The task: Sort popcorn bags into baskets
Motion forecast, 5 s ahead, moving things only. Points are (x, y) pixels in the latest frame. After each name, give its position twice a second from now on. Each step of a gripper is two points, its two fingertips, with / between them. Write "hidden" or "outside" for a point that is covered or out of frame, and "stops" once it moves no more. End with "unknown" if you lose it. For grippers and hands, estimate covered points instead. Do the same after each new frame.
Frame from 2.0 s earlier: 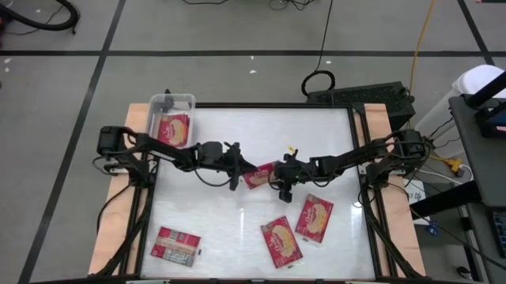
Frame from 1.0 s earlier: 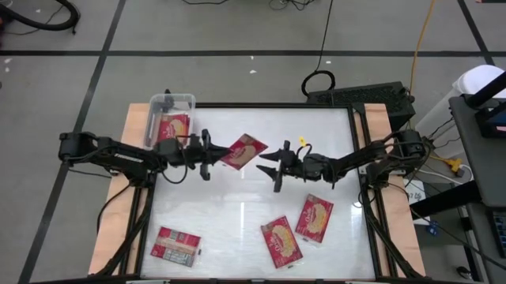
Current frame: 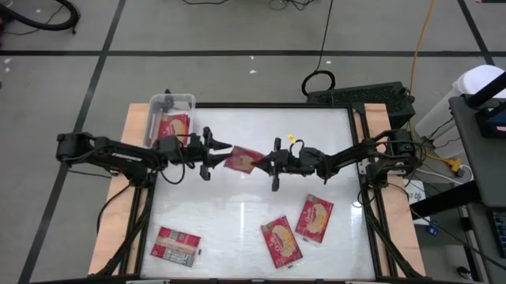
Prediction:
red popcorn bag: (244, 160) (244, 163) (244, 163) (236, 155) (218, 138) (199, 120) (189, 120) (182, 123) (175, 127) stops
robot's left gripper: (232, 147)/(232, 155) (236, 153)/(236, 162) (238, 158)/(237, 165) (235, 162)/(234, 163) (213, 146)/(213, 147) (192, 122)/(193, 122) (179, 112)/(179, 112) (170, 118)/(171, 118) (168, 119)/(170, 120) (169, 119)/(173, 121) (191, 137)/(192, 140)
robot's right gripper: (251, 163)/(251, 161) (251, 165)/(251, 164) (251, 164)/(251, 164) (251, 165)/(251, 161) (253, 169)/(255, 161) (256, 178)/(257, 169) (258, 183)/(259, 175) (258, 183)/(258, 175) (258, 183)/(258, 175) (258, 184)/(259, 175) (260, 202)/(260, 194)

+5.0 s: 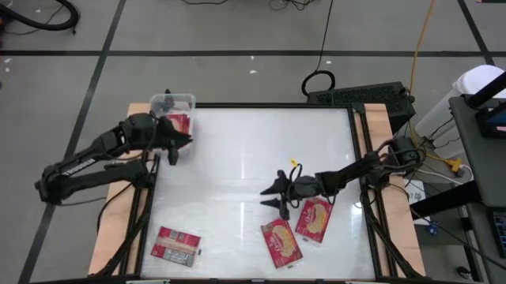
red popcorn bag: (281, 242) (281, 242) (281, 242) (280, 240) (266, 215) (258, 195) (250, 179) (248, 175) (248, 172) (235, 153) (212, 132)
robot's left gripper: (191, 137)/(192, 140) (207, 152)/(207, 156) (220, 165)/(220, 169) (232, 168)/(231, 172) (235, 172)/(235, 176) (237, 174)/(238, 183) (243, 175)/(244, 186) (248, 177)/(248, 178) (247, 175)/(247, 176) (238, 154)/(238, 155) (209, 133)/(209, 133)
robot's right gripper: (260, 202)/(260, 194) (268, 225)/(268, 217) (274, 229)/(274, 218) (272, 221)/(272, 220) (261, 197)/(261, 197) (258, 173)/(258, 173) (253, 165)/(253, 165) (252, 165)/(252, 165) (267, 167)/(268, 163) (275, 178)/(276, 171) (274, 185)/(275, 177)

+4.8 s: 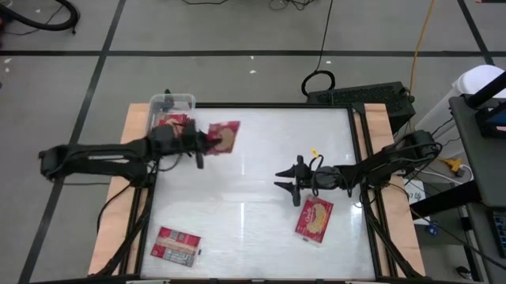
red popcorn bag: (222, 137) (196, 125) (184, 118) (173, 114) (167, 114) (167, 114) (167, 114) (172, 120) stops
robot's left gripper: (222, 139)/(222, 141) (196, 126)/(197, 127) (185, 119)/(186, 121) (171, 118)/(172, 119) (167, 117)/(168, 118) (170, 121)/(172, 122) (160, 115)/(168, 119) (156, 110)/(169, 116) (172, 123)/(176, 126) (167, 122)/(170, 124) (187, 125)/(189, 127)

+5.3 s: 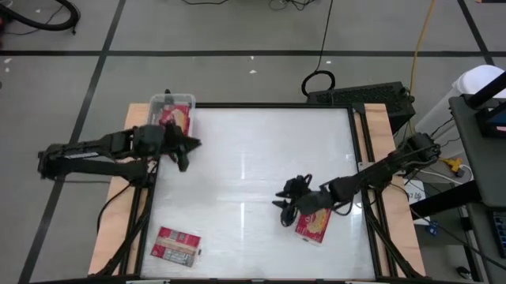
red popcorn bag: (314, 219) (314, 219) (314, 219) (313, 218) (310, 216) (296, 204) (285, 194) (284, 194) stops
robot's left gripper: (200, 140)/(201, 143) (217, 172)/(217, 175) (228, 184)/(228, 187) (229, 183)/(229, 187) (230, 183)/(230, 187) (235, 182)/(235, 186) (251, 178)/(253, 189) (266, 184)/(268, 197) (261, 183)/(262, 193) (255, 185)/(256, 194) (258, 182)/(261, 190)
robot's right gripper: (272, 201)/(276, 195) (291, 213)/(295, 207) (310, 197)/(316, 186) (311, 203)/(315, 190) (305, 200)/(305, 199) (288, 189)/(288, 189) (278, 176)/(278, 176) (278, 175)/(278, 175) (277, 180)/(280, 173) (274, 182)/(275, 177) (271, 178)/(271, 178)

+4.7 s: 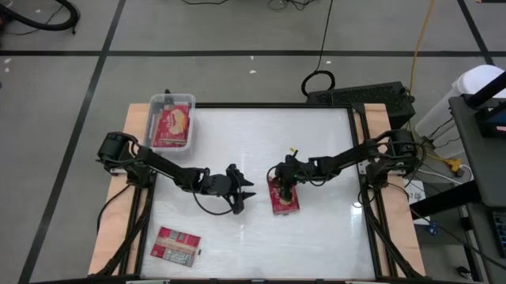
red popcorn bag: (282, 193) (280, 193) (279, 189) (277, 185) (277, 186) (269, 183) (246, 163) (204, 122) (172, 110) (168, 113) (172, 118)
robot's left gripper: (254, 185)/(255, 194) (262, 180)/(264, 188) (267, 187)/(268, 195) (271, 182)/(274, 192) (272, 183)/(273, 184) (270, 184)/(270, 185) (246, 167)/(246, 168) (202, 119)/(203, 120) (169, 109)/(170, 110) (166, 111)/(168, 112) (162, 112)/(164, 113)
robot's right gripper: (274, 181)/(274, 180) (270, 177)/(270, 177) (269, 176)/(269, 176) (269, 171)/(269, 171) (268, 172)/(268, 172) (282, 168)/(284, 163) (284, 177)/(287, 169) (290, 177)/(292, 169) stops

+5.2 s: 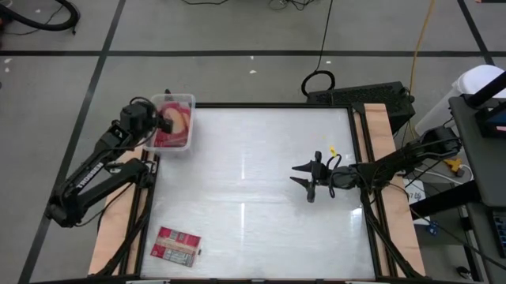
red and grey popcorn bag: (176, 247) (176, 247) (176, 247) (176, 247) (176, 247) (176, 247) (188, 238) (199, 230) (203, 230) stops
robot's left gripper: (156, 110)/(163, 112) (167, 114)/(174, 117) (184, 127)/(187, 132) (196, 174)/(194, 181) (203, 199)/(201, 207) (189, 232)/(186, 239) (202, 224)/(201, 231) (203, 221)/(202, 227) (188, 221)/(188, 228) (200, 218)/(200, 225) (198, 222)/(197, 229)
robot's right gripper: (290, 177)/(292, 169) (290, 177)/(292, 169) (290, 176)/(292, 168) (290, 175)/(292, 168) (290, 182)/(292, 175) (272, 201)/(274, 192) (265, 208)/(266, 199) (265, 208)/(266, 199) (243, 230)/(241, 220) (238, 236)/(235, 227) (238, 233)/(234, 225)

